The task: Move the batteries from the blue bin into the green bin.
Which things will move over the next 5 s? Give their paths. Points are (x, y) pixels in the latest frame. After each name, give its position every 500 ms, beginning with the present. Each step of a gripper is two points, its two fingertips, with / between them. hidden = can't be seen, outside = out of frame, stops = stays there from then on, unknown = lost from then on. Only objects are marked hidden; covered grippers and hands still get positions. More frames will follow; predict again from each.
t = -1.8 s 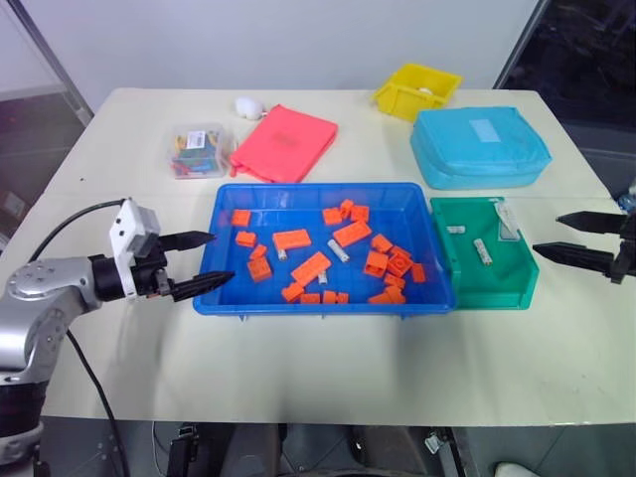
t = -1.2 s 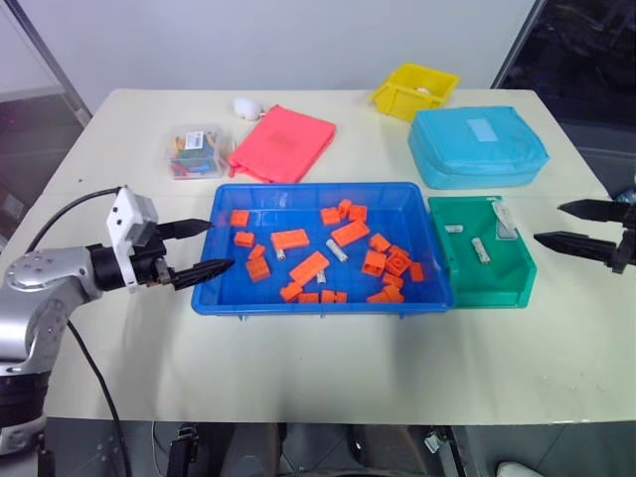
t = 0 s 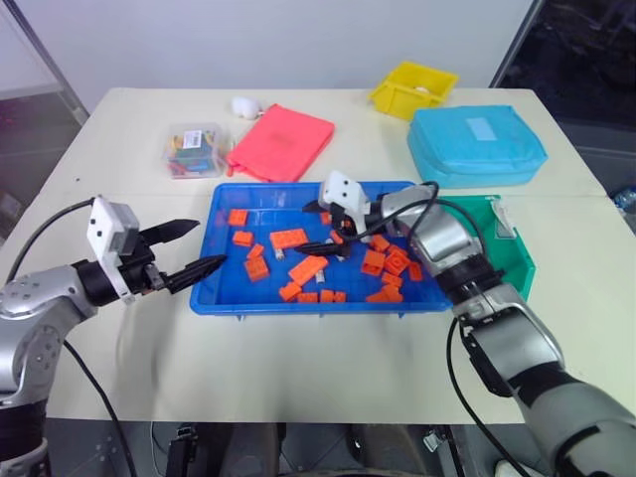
white battery: (277, 249) (272, 249) (270, 250) (270, 249) (270, 250) (270, 250) (267, 255) (266, 263) stops
long orange brick: (288, 238) (283, 240) (279, 240) (279, 234) (278, 234) (278, 235) (275, 231) (285, 214) (293, 209) stops
left gripper: (200, 222)/(228, 256) (201, 222)/(231, 255) (200, 218)/(232, 248) (198, 214)/(231, 244) (198, 214)/(231, 244) (198, 214)/(231, 244) (198, 214)/(231, 243) (197, 213)/(231, 242) (198, 216)/(231, 247) (195, 222)/(225, 256) (192, 226)/(222, 261)
right gripper: (302, 209)/(293, 248) (286, 215)/(279, 253) (284, 231)/(279, 250) (289, 187)/(284, 208) (287, 203)/(282, 224) (285, 218)/(280, 241) (286, 226)/(281, 240) (293, 210)/(288, 223) (281, 191)/(274, 220) (270, 218)/(261, 255) (268, 244)/(258, 279)

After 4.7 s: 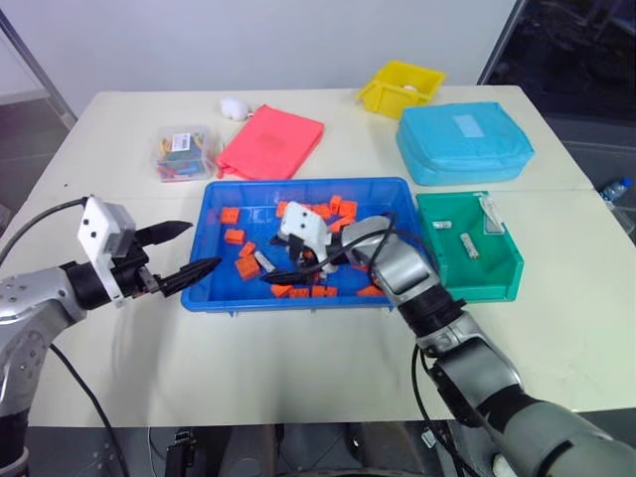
white battery: (265, 262) (265, 262) (261, 258) (358, 159) (456, 202) (461, 255) hidden hidden hidden hidden hidden
left gripper: (193, 225)/(222, 259) (192, 228)/(223, 261) (191, 224)/(223, 258) (234, 205)/(258, 241) (279, 194)/(294, 235) (277, 196)/(290, 237) (269, 198)/(284, 240) (248, 210)/(267, 249) (245, 210)/(266, 249) stops
right gripper: (269, 241)/(259, 277) (267, 245)/(256, 280) (266, 252)/(261, 262) (361, 153)/(356, 167) (463, 197)/(456, 209) (504, 221)/(481, 251) (427, 150)/(401, 194) (350, 214)/(331, 250) (335, 242)/(324, 281) (327, 250)/(319, 289) (333, 248)/(325, 286)

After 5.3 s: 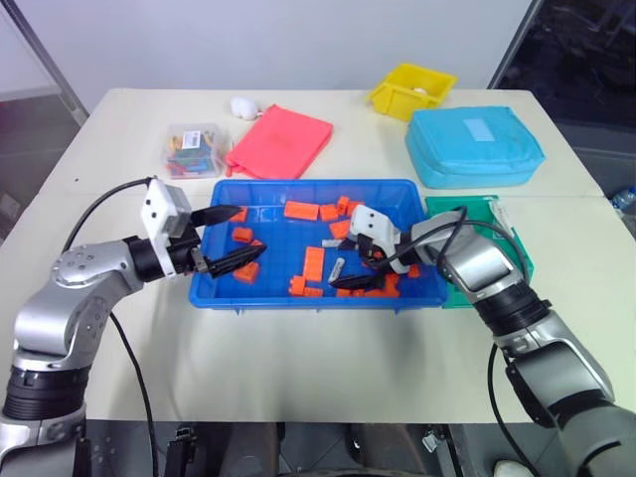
white battery: (336, 270) (337, 268) (356, 266) (403, 261) (451, 257) (457, 256) (454, 256) hidden hidden hidden hidden
left gripper: (241, 209)/(267, 246) (241, 206)/(268, 243) (248, 206)/(274, 244) (264, 208)/(284, 249) (280, 211)/(295, 254) (272, 212)/(289, 255) (261, 214)/(281, 255) (257, 214)/(278, 254) stops
right gripper: (337, 246)/(329, 284) (333, 250)/(326, 282) (356, 246)/(347, 275) (420, 228)/(404, 262) (483, 211)/(462, 248) (429, 204)/(409, 241) (357, 218)/(342, 254) (350, 231)/(337, 264) (339, 234)/(330, 262) (333, 234)/(325, 254) (338, 232)/(329, 259)

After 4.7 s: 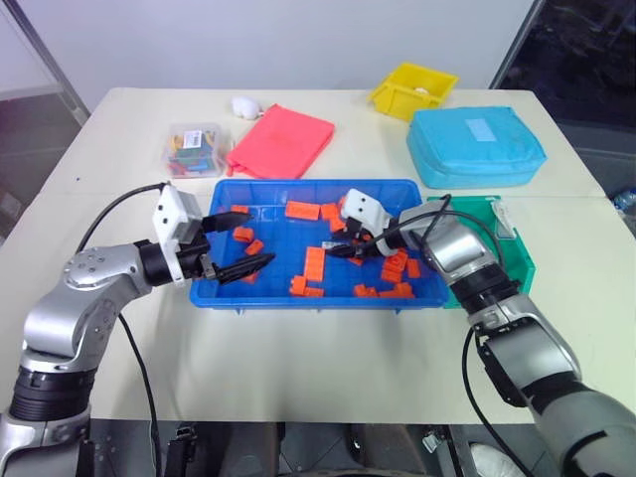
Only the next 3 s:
white battery: hidden hidden hidden hidden (465, 261) (454, 256) (453, 256)
white battery: (335, 245) (334, 244) (334, 254) (331, 239) (429, 172) (483, 223) (469, 269)
left gripper: (252, 216)/(275, 255) (255, 215)/(279, 253) (256, 214)/(281, 252) (256, 213)/(282, 251) (281, 202)/(302, 241) (307, 208)/(319, 249) (286, 191)/(302, 231)
right gripper: (332, 235)/(324, 251) (343, 230)/(333, 264) (334, 244)/(330, 261) (330, 232)/(326, 243) (429, 165)/(423, 178) (486, 216)/(477, 228) (494, 185)/(468, 218)

